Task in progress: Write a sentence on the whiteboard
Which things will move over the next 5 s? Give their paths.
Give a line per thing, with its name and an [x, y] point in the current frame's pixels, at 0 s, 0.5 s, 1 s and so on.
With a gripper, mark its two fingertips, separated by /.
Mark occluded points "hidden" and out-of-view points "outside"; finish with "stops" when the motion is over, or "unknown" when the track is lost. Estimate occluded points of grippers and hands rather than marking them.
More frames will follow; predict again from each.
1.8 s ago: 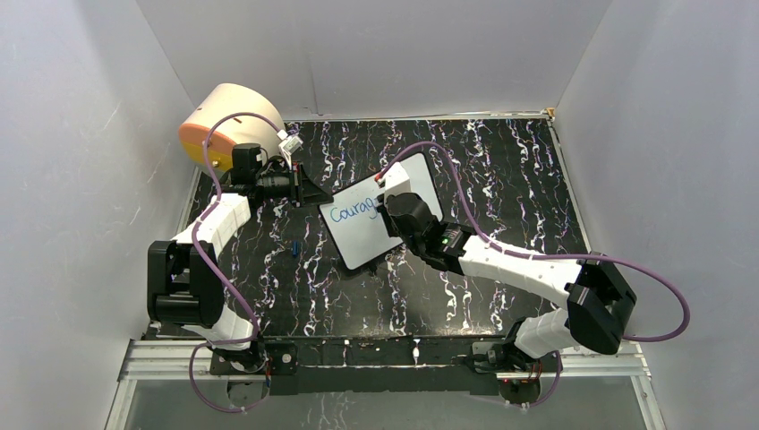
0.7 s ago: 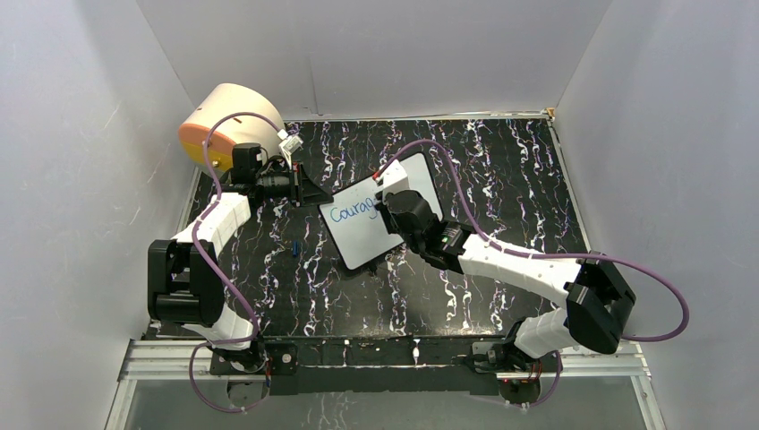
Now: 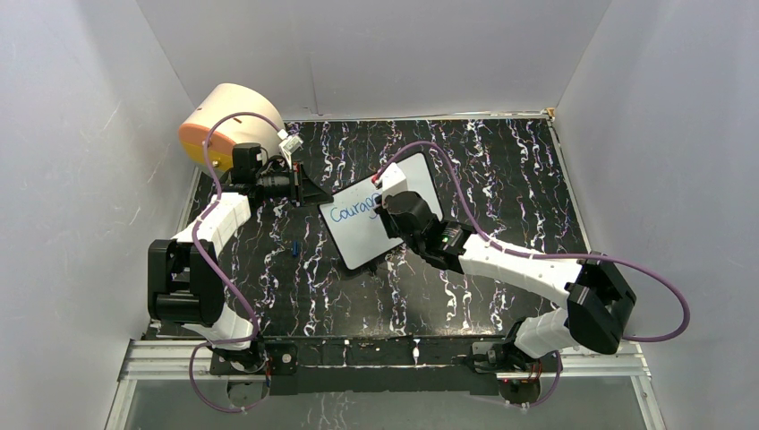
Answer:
blue marker pen: [379, 202] [382, 204] [387, 202] [400, 196] stops
robot's right gripper: [383, 211]/[386, 209] [389, 215]/[391, 213] [391, 210]/[394, 209] [401, 203]/[403, 202] [403, 204]/[406, 203] [403, 203]/[405, 201] [398, 205]/[401, 203] [398, 203]/[401, 201] stops

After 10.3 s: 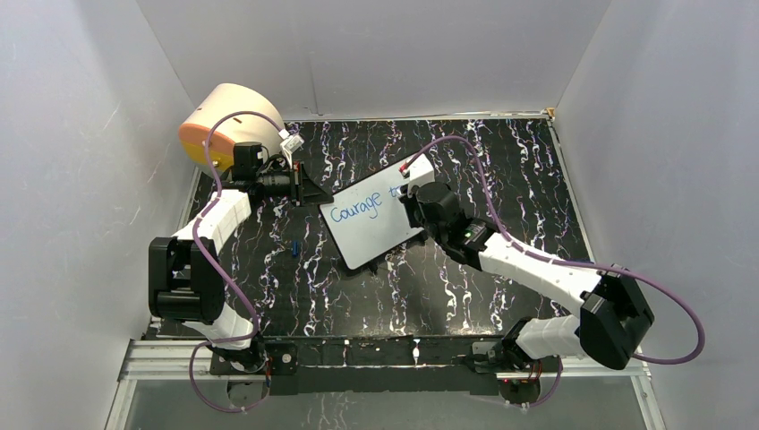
blue marker pen: [404, 191] [413, 195] [404, 212] [371, 246] [357, 253] [351, 253] stops
robot's right gripper: [406, 200]/[408, 198] [411, 202]/[413, 201] [405, 219]/[408, 218] [378, 248]/[380, 246] [360, 254]/[363, 252] [356, 255]/[359, 253] [360, 253]/[363, 251] [359, 252]/[362, 250] [359, 251]/[361, 249] [357, 252]/[359, 250] [360, 259]/[363, 257]

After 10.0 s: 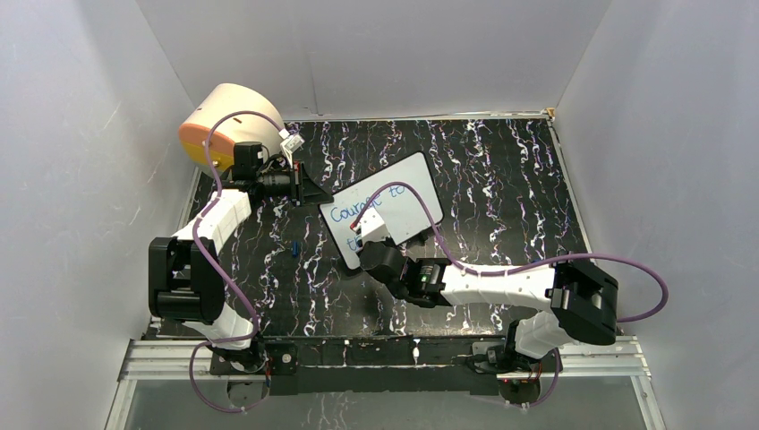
blue marker pen: [361, 244] [361, 242] [361, 242] [361, 243] [364, 243] [366, 239] [366, 238] [363, 240] [360, 247] [375, 239] [384, 234]
robot's right gripper: [371, 248]/[373, 246] [371, 246]/[374, 245] [369, 247]/[372, 246] [372, 250]/[375, 249] [375, 250]/[377, 248] [376, 245]/[378, 243] [376, 243]/[379, 242] [375, 248]/[377, 246] [374, 264]/[376, 263] [380, 251]/[382, 250] [390, 241]/[393, 240]

